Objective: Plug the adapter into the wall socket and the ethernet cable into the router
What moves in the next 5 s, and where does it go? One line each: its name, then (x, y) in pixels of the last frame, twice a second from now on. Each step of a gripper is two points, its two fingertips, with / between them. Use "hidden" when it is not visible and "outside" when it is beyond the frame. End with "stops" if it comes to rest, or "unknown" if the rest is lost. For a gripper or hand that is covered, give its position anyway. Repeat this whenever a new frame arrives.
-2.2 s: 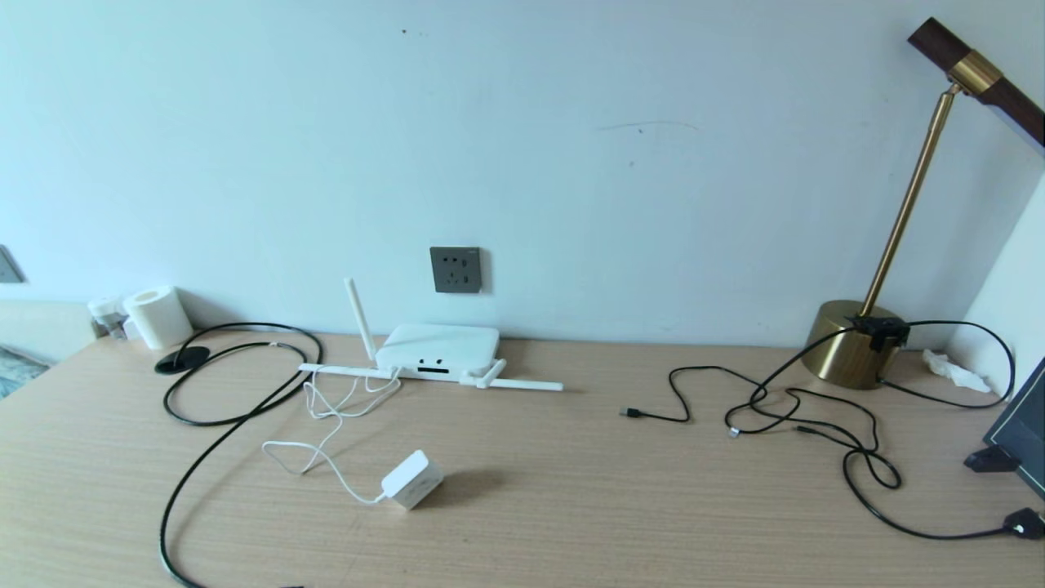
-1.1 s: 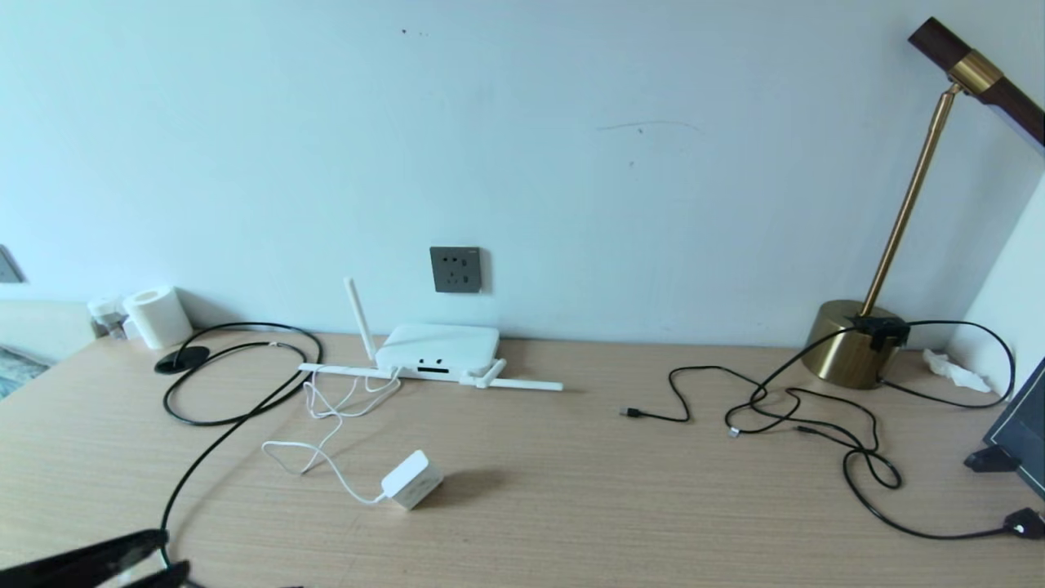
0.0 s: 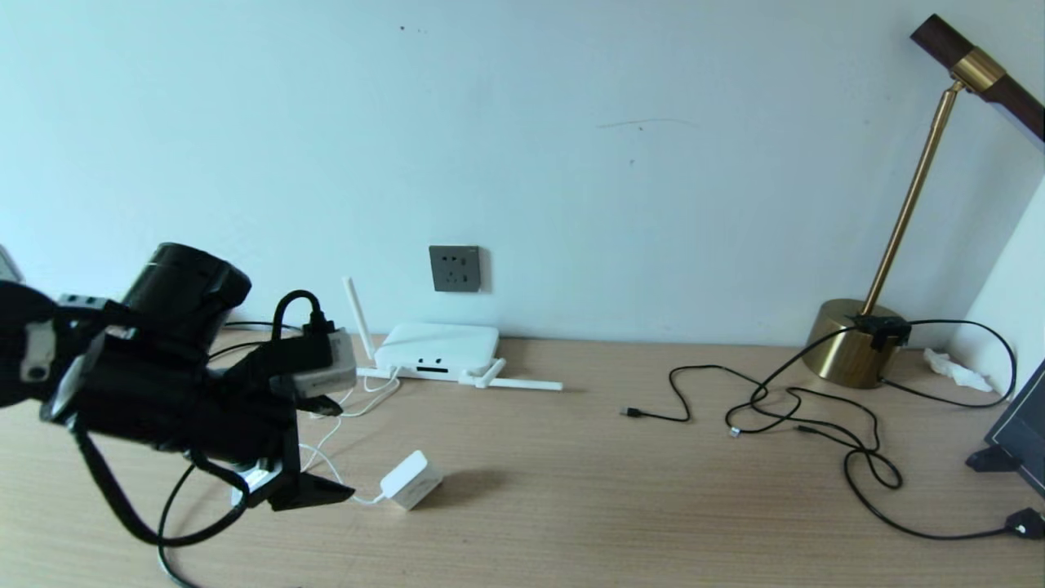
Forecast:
white power adapter: (411, 479) (411, 479) (411, 479) (411, 479) (411, 479) (411, 479) (411, 479) (411, 477) (407, 439) (402, 354) (402, 309)
robot's left gripper: (329, 415)/(345, 493) (351, 419)/(360, 498) (392, 426)/(402, 501) (405, 439)/(420, 511) (403, 446)/(420, 516) (397, 445)/(420, 511) (401, 439)/(425, 502) (406, 456)/(418, 486) (407, 442)/(415, 459) (392, 336)/(407, 347) (394, 303)/(411, 304)

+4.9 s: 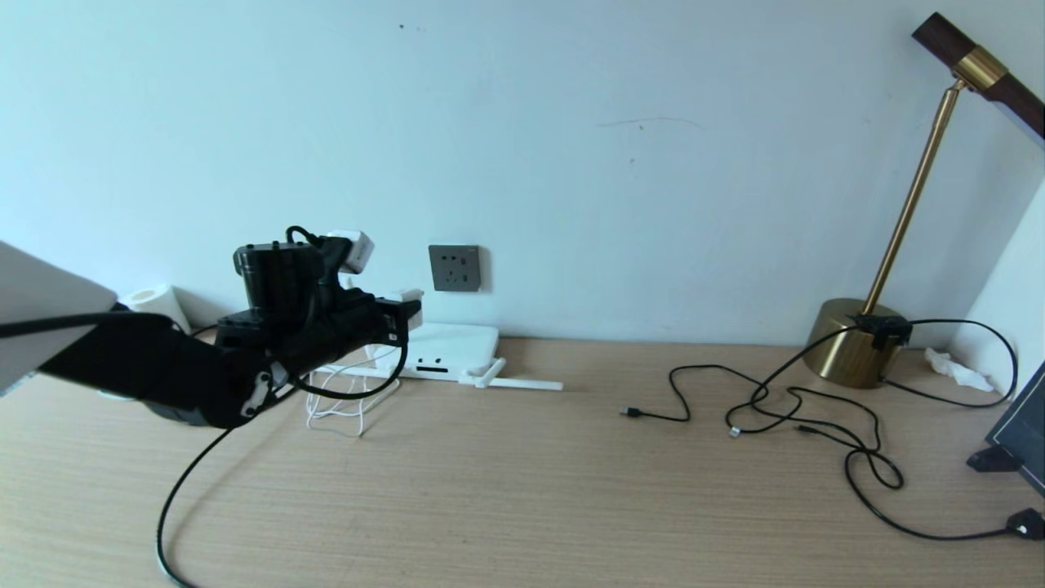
white power adapter: (400, 310) (408, 304) (415, 298) (417, 296) (418, 295) (419, 291) (423, 285) (427, 279) (433, 276) stops
robot's left gripper: (390, 305)/(408, 308) (388, 283)/(406, 283) (403, 288)/(421, 289) (427, 296)/(445, 298) (423, 295)/(439, 297) (415, 291)/(432, 293) (418, 282)/(435, 284) (423, 275)/(439, 277) (429, 273)/(445, 274) stops

